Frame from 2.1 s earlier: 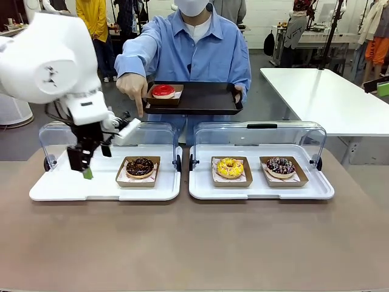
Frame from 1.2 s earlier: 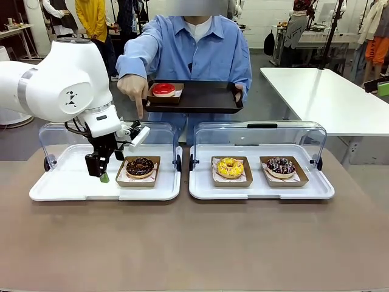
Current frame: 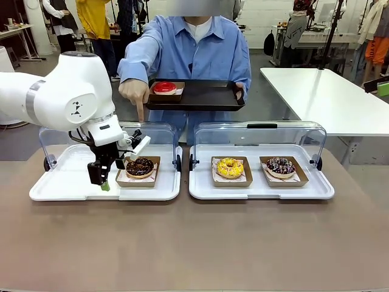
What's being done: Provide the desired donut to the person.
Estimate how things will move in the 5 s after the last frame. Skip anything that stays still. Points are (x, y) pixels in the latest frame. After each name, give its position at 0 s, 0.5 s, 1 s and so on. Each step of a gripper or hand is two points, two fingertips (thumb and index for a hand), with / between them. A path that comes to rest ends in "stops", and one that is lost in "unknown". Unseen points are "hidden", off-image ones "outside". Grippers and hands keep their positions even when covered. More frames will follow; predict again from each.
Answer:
chocolate donut in paper box: (139, 171) (139, 171) (139, 171) (139, 171) (139, 171) (139, 171) (139, 171) (140, 171) (139, 172) (123, 164) (114, 139)
hand on the left: (145, 102)/(141, 122) (145, 102)/(141, 123) (145, 102)/(141, 123) (145, 103)/(141, 123) (145, 103)/(141, 123) (145, 100)/(139, 120) (148, 95)/(141, 111) (150, 90)/(144, 103) (151, 89)/(144, 100) stops
robot's left gripper: (107, 189)/(122, 169) (112, 194)/(124, 175) (112, 191)/(122, 173) (114, 190)/(123, 172) (116, 191)/(124, 174) (120, 191)/(124, 181) (122, 188)/(124, 184) (123, 187)/(123, 185) (123, 184)/(123, 184) (101, 173)/(101, 172) (79, 142)/(79, 141)

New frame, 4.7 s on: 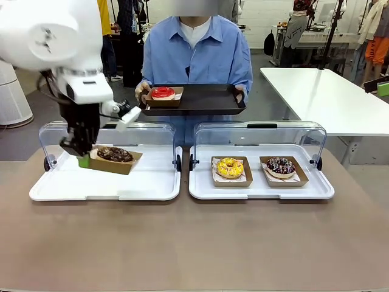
chocolate donut in paper box: (113, 159) (115, 125) (116, 112) (117, 113) (118, 113) (118, 113) (143, 95) (171, 93) (199, 97) (204, 101) (205, 104)
red glazed donut in paper box: (164, 96) (163, 95) (159, 97) (153, 102) (147, 106) stops
black serving tray: (192, 100) (191, 98) (187, 101) (182, 106) (177, 111) stops
hand on the left: (149, 89)/(143, 100) (148, 88)/(142, 99) (143, 89)/(137, 101) (136, 93)/(129, 104) (129, 96)/(120, 107) (129, 95)/(120, 107) (128, 95)/(120, 109) stops
hand on the right: (236, 87)/(238, 102) (235, 86)/(237, 100) (234, 88)/(236, 103) (233, 91)/(236, 108) stops
robot's left gripper: (85, 165)/(86, 165) (83, 126)/(83, 125) (93, 121)/(93, 121) (89, 122)/(90, 122) (89, 122)/(90, 122) (89, 122)/(90, 122) (107, 107)/(107, 106) (165, 94)/(165, 94) (187, 104)/(187, 104) (187, 112)/(188, 108) (187, 114)/(191, 101)

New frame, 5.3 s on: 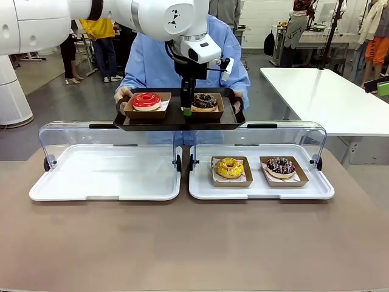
chocolate donut in paper box: (205, 105) (202, 105) (199, 104) (214, 97) (229, 89) (250, 82) (272, 75) (273, 80) (294, 84) (309, 90) (321, 96)
red glazed donut in paper box: (148, 105) (145, 104) (143, 103) (163, 97) (183, 91) (222, 88) (266, 87) (277, 92) (302, 96) (319, 102) (334, 108)
black serving tray: (180, 109) (178, 108) (176, 107) (194, 100) (213, 94) (239, 88) (267, 83) (280, 88) (301, 92) (315, 98) (328, 104)
translucent plastic lid: hidden hidden hidden hidden hidden hidden (258, 5) hidden (177, 97) (132, 107) (77, 119)
hand on the left: (131, 95)/(123, 109) (129, 94)/(121, 109) (126, 94)/(119, 108) (145, 90)/(139, 101) (163, 85)/(160, 94) (201, 86)/(205, 94) (244, 88)/(255, 94) (263, 93)/(273, 99) (291, 100)/(300, 104) (310, 106)/(318, 110) (327, 112)/(333, 117)
hand on the right: (234, 92)/(236, 111) (233, 92)/(235, 110) (231, 91)/(233, 108) (242, 85)/(245, 100) (254, 79)/(257, 92) (262, 71)/(261, 82) (270, 63)/(263, 71) (261, 67)/(258, 73) (277, 76)/(276, 80) (292, 83)/(289, 87) (304, 88)/(301, 93)
robot's left gripper: (188, 114)/(191, 103) (188, 115)/(192, 98) (165, 103)/(173, 89) (59, 118)/(78, 99) (31, 146)/(49, 126) (32, 146)/(50, 126) (32, 146)/(50, 126) (33, 142)/(52, 124) (5, 118)/(25, 105) outside outside

